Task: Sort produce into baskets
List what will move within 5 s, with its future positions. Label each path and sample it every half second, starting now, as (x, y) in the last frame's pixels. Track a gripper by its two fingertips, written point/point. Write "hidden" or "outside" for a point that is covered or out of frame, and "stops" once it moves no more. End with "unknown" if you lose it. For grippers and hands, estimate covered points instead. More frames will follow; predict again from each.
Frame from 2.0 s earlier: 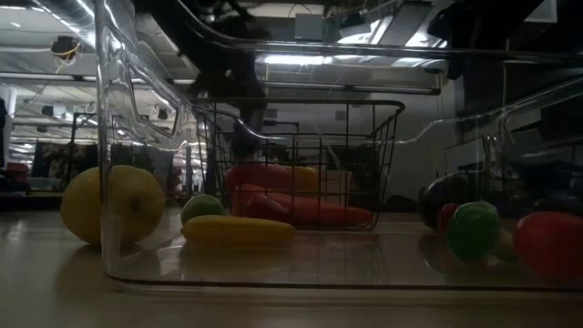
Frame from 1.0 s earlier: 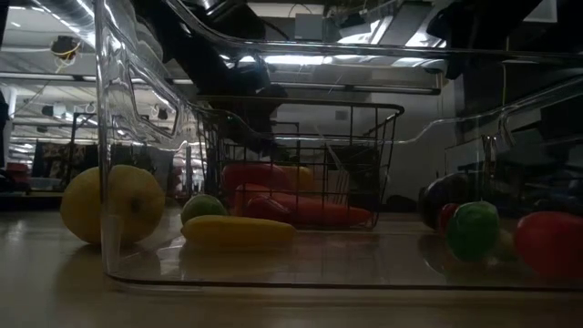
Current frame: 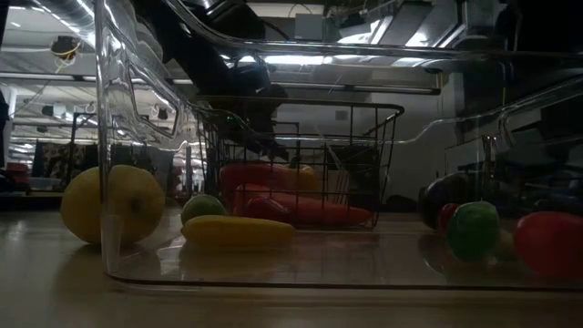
robot's left gripper: (261, 152)/(277, 150) (261, 152)/(277, 150) (261, 152)/(277, 150) (261, 152)/(277, 151) (261, 152)/(277, 150) (261, 152)/(277, 150) (262, 151)/(277, 150) (262, 116)/(276, 111) (257, 89)/(270, 82) (254, 89)/(267, 84) (253, 90)/(266, 85)
robot's right gripper: (522, 74)/(515, 82) (574, 95)/(556, 96) outside/(577, 177) (572, 191)/(562, 198) (581, 236)/(569, 234) (580, 233)/(572, 231) (531, 154)/(524, 153) (383, 77)/(385, 79) (302, 90)/(308, 93) (280, 135)/(286, 136) (278, 150)/(284, 150)

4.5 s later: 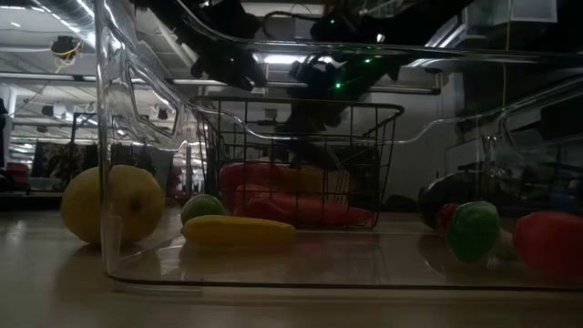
robot's left gripper: (254, 89)/(267, 84) (253, 90)/(266, 85) (253, 91)/(265, 86) (243, 65)/(253, 58) (141, 71)/(140, 47) (11, 81)/(3, 51) outside outside outside outside outside
robot's right gripper: (280, 135)/(286, 136) (278, 150)/(284, 150) (278, 152)/(292, 150) (278, 137)/(293, 136) (281, 107)/(294, 107) (298, 107)/(307, 106) (311, 77)/(314, 80) (311, 72)/(313, 76) (313, 73)/(314, 77) (314, 74)/(315, 77) (336, 72)/(335, 77)

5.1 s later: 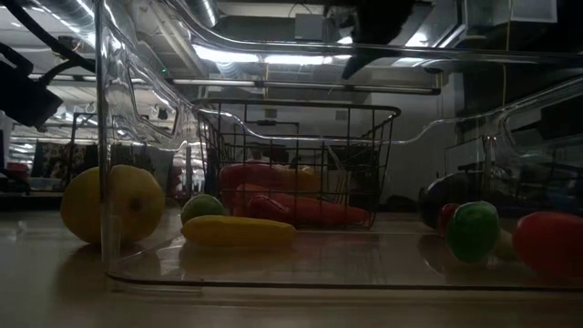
beige ginger root: hidden hidden (75, 40) (129, 53) (220, 75) (281, 104) (279, 119) (277, 128) (313, 176) (319, 196) (318, 198)
robot's left gripper: outside outside (71, 132)/(50, 106) (232, 3)/outside (283, 44)/(285, 26) (289, 107)/(291, 99) (285, 129)/(286, 125) stops
robot's right gripper: (350, 67)/(348, 73) (398, 29)/(392, 37) (449, 24)/(442, 24) (476, 61)/(470, 63) (503, 94)/(486, 97) (491, 85)/(477, 92) (493, 82)/(475, 92) (489, 81)/(473, 92) (494, 88)/(481, 99) (529, 85)/(503, 109) outside

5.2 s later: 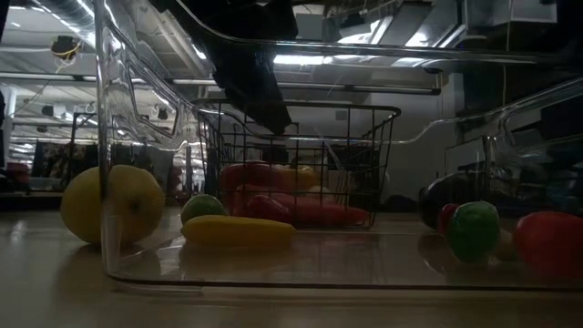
leafy green vegetable: hidden hidden hidden hidden hidden (353, 33) (322, 80) (313, 132) (313, 149) stops
robot's left gripper: (283, 133)/(288, 125) (283, 133)/(288, 124) (284, 133)/(288, 124) (296, 124)/(302, 113) (301, 119)/(308, 108) (290, 81)/(295, 63) (231, 65)/(225, 42) (197, 60)/(183, 32) (175, 44)/(150, 6) (169, 41)/(143, 0) (169, 41)/(143, 1)
robot's right gripper: outside outside outside outside (556, 58)/(519, 74) (379, 36)/(369, 47) (322, 92)/(321, 97) (317, 153)/(315, 151) stops

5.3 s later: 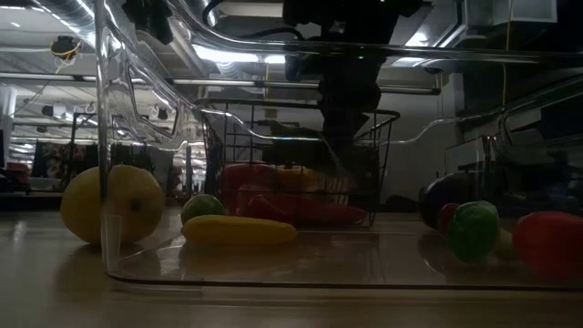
yellow lemon: (113, 205) (113, 205) (113, 205) (113, 205) (113, 205) (113, 205) (113, 205) (113, 205) (113, 205) (110, 189) (139, 90)
leafy green vegetable: (317, 152) (316, 151) (322, 164) (328, 176) stops
robot's left gripper: (168, 41)/outside (168, 41)/outside (168, 41)/outside (168, 41)/outside (168, 41)/outside (175, 36)/outside (143, 92)/(84, 59) (142, 178)/(67, 181) (148, 216)/(68, 232) (129, 218)/(62, 230) (144, 79)/(80, 52)
robot's right gripper: (323, 158)/(325, 154) (319, 157)/(321, 153) (315, 156)/(318, 152) (323, 148)/(326, 145) (328, 78)/(330, 82) (409, 14)/(397, 27) (475, 19)/(442, 29) (472, 22)/(442, 32) (470, 20)/(441, 32) (486, 28)/(454, 37) (503, 83)/(476, 93)

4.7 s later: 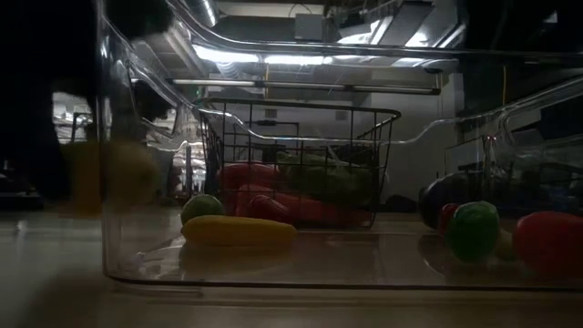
yellow lemon: (108, 178) (161, 31) (224, 45) (274, 101) (268, 141) (265, 158) (265, 164) stops
clear plastic bin: (341, 164) (353, 164) stops
robot's left gripper: (133, 193)/(66, 197) (174, 12)/outside (266, 30)/(269, 27) (277, 105)/(289, 104) (268, 147)/(283, 144) (260, 151)/(280, 147) (261, 151)/(281, 146) (261, 150)/(281, 146) (261, 151)/(280, 147) (259, 153)/(278, 149) (257, 154)/(276, 151)
robot's right gripper: (497, 52)/(467, 60) (501, 98)/(475, 107) (491, 106)/(466, 116) (486, 102)/(462, 113) (484, 100)/(461, 112) (484, 100)/(461, 112) (484, 99)/(461, 112) (494, 131)/(454, 128) (500, 175)/(441, 153) (488, 217)/(433, 179) (466, 224)/(419, 189)

